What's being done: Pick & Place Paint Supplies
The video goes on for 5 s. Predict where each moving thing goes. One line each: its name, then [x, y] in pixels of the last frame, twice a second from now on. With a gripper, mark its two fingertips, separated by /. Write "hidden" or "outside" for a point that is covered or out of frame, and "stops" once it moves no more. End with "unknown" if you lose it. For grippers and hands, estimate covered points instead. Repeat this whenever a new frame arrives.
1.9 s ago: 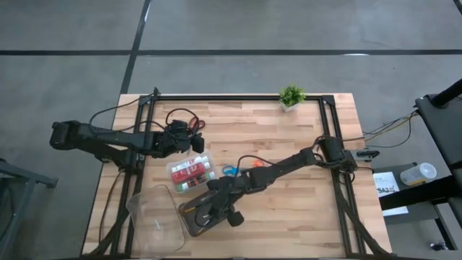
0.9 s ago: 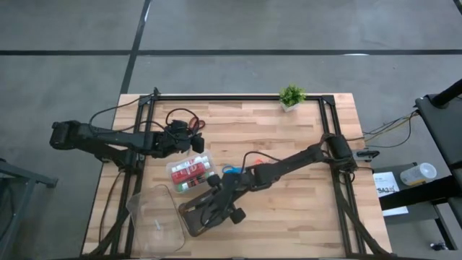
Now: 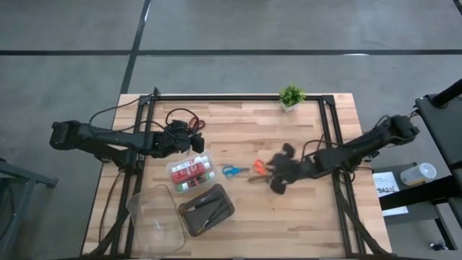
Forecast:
robot's right gripper: [265, 168]/[266, 165] [304, 152]/[308, 151] [304, 151]/[308, 151] [298, 157]/[301, 157] [306, 159]/[310, 161] [314, 157]/[317, 159] [314, 154]/[317, 155] stops

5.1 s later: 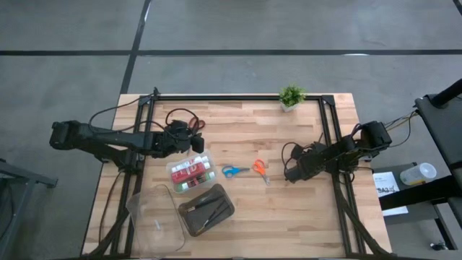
thin paintbrush: [314, 152] [314, 153] [313, 154] [307, 146] [284, 141] [260, 156] [237, 176] [228, 188] [219, 197] [210, 201] [203, 205]
robot's right gripper: [314, 155]/[314, 155] [313, 155]/[313, 155] [312, 154]/[312, 154] [309, 149]/[309, 149] [285, 144]/[285, 144] [258, 152]/[258, 152] [239, 173]/[239, 173] [239, 192]/[239, 192] [239, 201]/[239, 201] [225, 202]/[225, 202] [216, 207]/[216, 206]

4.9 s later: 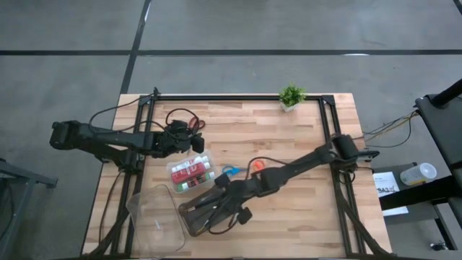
robot's right gripper: [217, 206]/[217, 206] [215, 206]/[215, 206] [216, 205]/[215, 205] [217, 207]/[214, 203] [214, 208]/[212, 203] [215, 205]/[213, 200] [232, 189]/[231, 183] [251, 163]/[252, 159] [255, 165]/[256, 161] [254, 170]/[255, 165] [254, 171]/[255, 167]

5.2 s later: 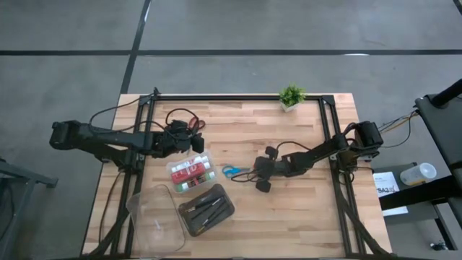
orange scissors: hidden hidden hidden [242, 176] [221, 185] [199, 201] [200, 207] [210, 212] [221, 216] [226, 222] [228, 229]
robot's right gripper: [254, 171]/[255, 168] [255, 170]/[255, 170] [253, 170]/[253, 169] [244, 178]/[244, 178] [220, 188]/[220, 188] [199, 205]/[199, 205] [200, 209]/[200, 209] [220, 218]/[220, 218] [223, 219]/[223, 219] [225, 229]/[225, 229] [226, 237]/[226, 237]

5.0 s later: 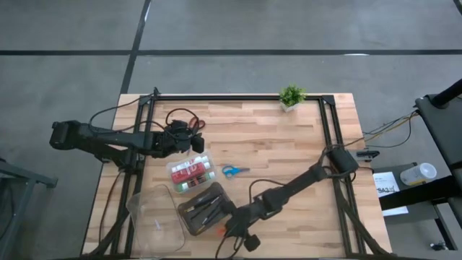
black paintbrush: [202, 204] [207, 211] [214, 220] stops
black paintbrush: [211, 215] [213, 219] [215, 224] stops
thin paintbrush: [205, 208] [210, 215] [217, 225] stops
robot's right gripper: [226, 237]/[226, 237] [226, 241]/[226, 241] [226, 244]/[226, 244] [223, 240]/[223, 240] [226, 240]/[226, 240] [233, 239]/[233, 239] [261, 222]/[261, 222] [280, 201]/[280, 201] [283, 194]/[283, 194] stops

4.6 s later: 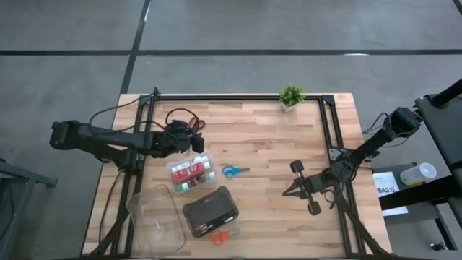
robot's left gripper: [193, 130]/[202, 133] [195, 131]/[203, 134] [210, 158]/[213, 168] [217, 187]/[221, 199] [223, 217]/[227, 230] [215, 239]/[219, 252] [216, 244]/[219, 257] [216, 242]/[220, 256] [218, 237]/[222, 250] [221, 243]/[226, 255] [218, 240]/[223, 252]

